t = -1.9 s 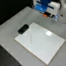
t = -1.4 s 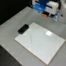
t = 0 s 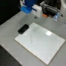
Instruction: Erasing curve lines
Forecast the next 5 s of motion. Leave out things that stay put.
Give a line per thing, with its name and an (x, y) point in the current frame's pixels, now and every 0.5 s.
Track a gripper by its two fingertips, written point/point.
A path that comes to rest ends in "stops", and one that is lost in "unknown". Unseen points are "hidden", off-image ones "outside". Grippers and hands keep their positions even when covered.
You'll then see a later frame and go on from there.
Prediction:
gripper: (28, 14)/(35, 18) (24, 15)/(31, 19) (21, 17)/(27, 21) (20, 18)/(26, 22) (19, 20)/(26, 24) (19, 22)/(26, 25) (19, 23)/(26, 26) (19, 25)/(26, 28) (20, 26)/(26, 29) (20, 26)/(26, 29) (21, 26)/(27, 29)

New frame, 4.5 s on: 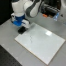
black whiteboard eraser: (23, 29) (23, 29) (23, 29) (23, 29) (23, 29) (23, 29) (23, 27) (24, 22) (26, 21) (27, 22) (28, 24)
gripper: (20, 26)/(26, 29) (21, 26)/(27, 29) (22, 27)/(27, 30) (22, 27)/(27, 30) (21, 28)/(27, 31) (23, 28)/(26, 30) (22, 28)/(25, 30) (23, 20)/(26, 23) (25, 19)/(28, 22) (27, 21)/(29, 23) (28, 22)/(29, 25)

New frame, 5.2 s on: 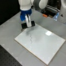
black whiteboard eraser: (28, 25) (30, 27) (31, 29) (31, 30) (31, 31) (31, 31) (30, 32) (30, 32) (31, 33) (32, 34) (32, 36)
gripper: (28, 23)/(29, 26) (30, 24)/(31, 27) (31, 27)/(32, 30) (31, 29)/(32, 31) (31, 29)/(32, 32) (30, 29)/(31, 32) (30, 30)/(31, 33) (30, 30)/(31, 33) (31, 31)/(32, 34) (32, 33)/(33, 36) (32, 34)/(33, 37)

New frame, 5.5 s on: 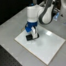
black whiteboard eraser: (32, 37) (33, 38) (33, 40) (32, 42) (33, 44) (33, 45) (34, 45) (33, 43) (30, 38) (28, 32) (26, 29)
gripper: (32, 35)/(34, 38) (33, 36)/(34, 39) (32, 38)/(34, 40) (32, 40)/(33, 43) (33, 42)/(34, 45) (33, 43)/(34, 46) (34, 44)/(35, 47) (33, 42)/(34, 45) (32, 36)/(33, 39) (28, 30)/(30, 33) (25, 27)/(28, 29)

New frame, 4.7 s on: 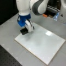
black whiteboard eraser: (27, 30) (26, 28) (24, 26) (23, 25) (23, 25) (23, 25) (23, 26) (22, 27) (21, 27) (21, 28) (21, 28)
gripper: (27, 28)/(29, 31) (24, 26)/(27, 29) (22, 24)/(25, 26) (22, 24)/(25, 26) (22, 24)/(25, 26) (22, 24)/(26, 26) (22, 25)/(26, 26) (21, 25)/(25, 27) (20, 26)/(24, 28) (20, 26)/(24, 28) (20, 27)/(23, 28)

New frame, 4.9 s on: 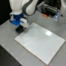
black whiteboard eraser: (21, 28) (21, 27) (21, 27) (22, 28) (22, 28) (22, 29) (22, 29) (23, 29) stops
gripper: (20, 27)/(23, 28) (20, 26)/(23, 28) (20, 26)/(23, 28) (21, 27)/(24, 29) (21, 27)/(24, 29) (21, 27)/(24, 28) (23, 28)/(26, 30) (22, 27)/(25, 29) (22, 27)/(25, 29) (21, 27)/(26, 30) (22, 24)/(26, 28)

